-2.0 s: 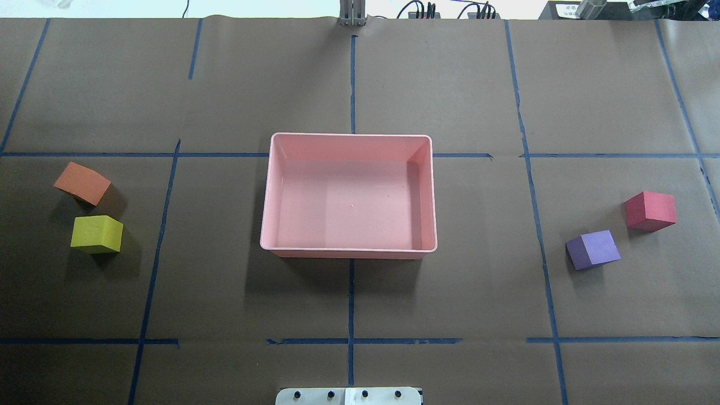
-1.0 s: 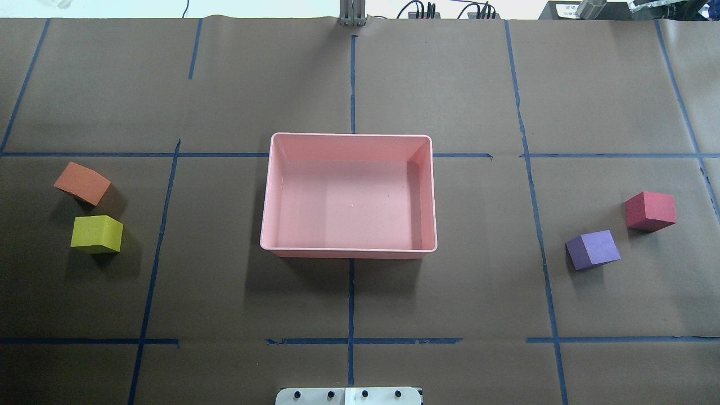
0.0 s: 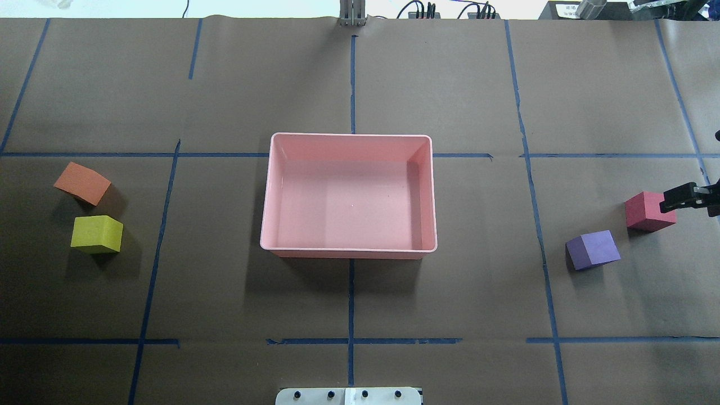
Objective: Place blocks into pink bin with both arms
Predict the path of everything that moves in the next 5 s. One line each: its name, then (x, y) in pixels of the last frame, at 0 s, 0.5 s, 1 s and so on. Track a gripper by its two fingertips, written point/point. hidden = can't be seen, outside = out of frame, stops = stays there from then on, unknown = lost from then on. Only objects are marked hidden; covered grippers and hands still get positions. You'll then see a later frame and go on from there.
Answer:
red block: (650, 211) (650, 211) (650, 211) (657, 214) (634, 199) (584, 172) (493, 164) (391, 194) (368, 206) (345, 219) (334, 225)
robot's left gripper: outside outside outside outside outside outside outside outside outside outside/(29, 171) (47, 169)/(83, 178)
robot's right gripper: (658, 211)/(703, 213) (648, 214)/(692, 214) (642, 215)/(685, 214) (637, 217)/(678, 216) (625, 207)/(653, 205) (576, 172)/(604, 171) (466, 163)/(497, 168) (363, 192)/(394, 201) (344, 195)/(390, 206) (403, 170)/(451, 175) (445, 165)/(493, 166)

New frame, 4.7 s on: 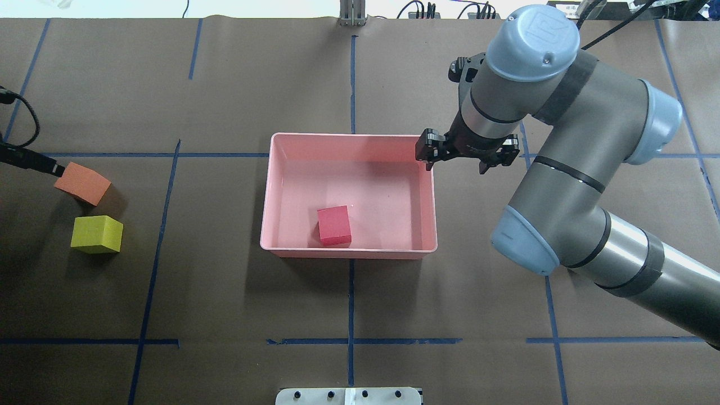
orange block: (82, 183) (82, 183) (85, 184) (117, 158) (182, 137) (264, 153) (350, 186) (359, 189) stops
purple block: hidden hidden (593, 250) (593, 250) (593, 250) (593, 250) (593, 250) (593, 250) (593, 250) (589, 248) (571, 241)
robot's left gripper: (22, 162)/(58, 171) (62, 176)/(97, 186) (82, 181)/(106, 188) (111, 157)/(133, 161) (169, 126)/(195, 125) (260, 161)/(290, 156) (270, 175)/(316, 167) (270, 177)/(316, 169) (271, 178)/(317, 171) (272, 182)/(318, 174) (267, 184)/(313, 179)
robot's right gripper: (428, 166)/(476, 169) (456, 166)/(504, 166) (465, 168)/(513, 166) (502, 163)/(549, 157) (571, 174)/(616, 163) (606, 200)/(647, 186) (598, 215)/(640, 205) (581, 227)/(622, 219) (575, 231)/(616, 223) (578, 252)/(618, 243) (574, 254)/(601, 248)

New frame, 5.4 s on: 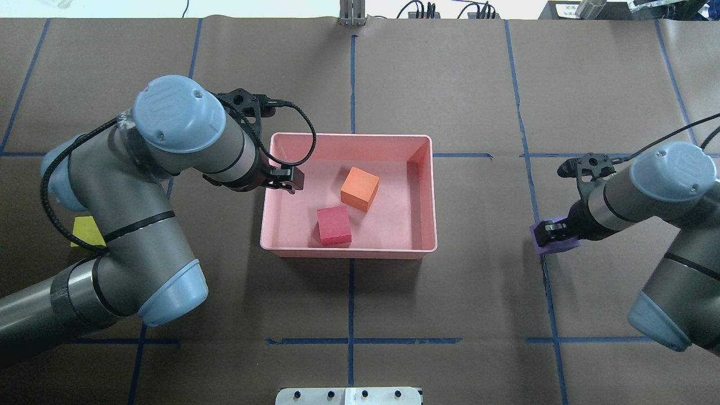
purple block: (555, 235) (480, 214) (413, 201) (384, 223) (374, 233) stops
yellow block: (97, 234) hidden (97, 234) (97, 234) (97, 234) (97, 234) (97, 234) (111, 211) (138, 182) (211, 149) (286, 165)
robot's left gripper: (238, 184)/(284, 189) (163, 163)/(202, 182) (89, 170)/(126, 191) (47, 198)/(91, 204) (54, 218)/(97, 215) (62, 235)/(105, 234) (73, 246)/(115, 245) (89, 244)/(116, 244) (128, 195)/(152, 195) (200, 163)/(226, 162) (276, 177)/(303, 175)
robot's right gripper: (530, 236)/(558, 233) (468, 207)/(499, 210) (400, 196)/(431, 204) (368, 200)/(416, 210) (373, 202)/(421, 212) (384, 206)/(431, 216) (387, 207)/(435, 216) (388, 207)/(436, 217) (413, 202)/(462, 207) (475, 178)/(524, 174) (532, 165)/(579, 157)

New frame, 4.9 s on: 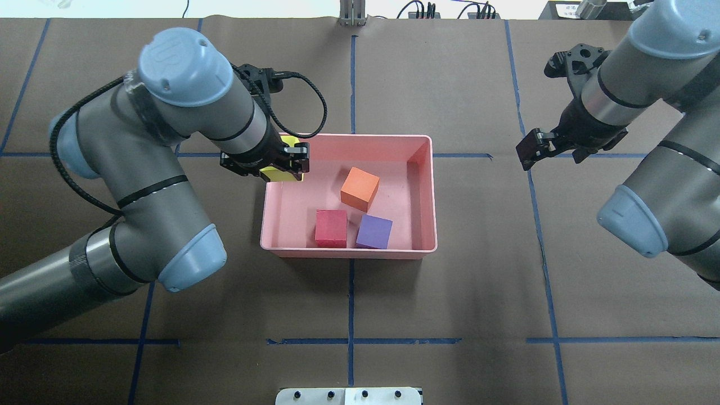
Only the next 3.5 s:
yellow block: (281, 159) (306, 187) (319, 191) stops
robot's left gripper: (267, 175)/(295, 174) (257, 173)/(303, 173) (183, 153)/(228, 163) (50, 116)/(90, 135) outside outside outside outside
robot's right gripper: (524, 165)/(571, 159) (563, 164)/(610, 154) (644, 164)/(689, 150) outside outside outside stops

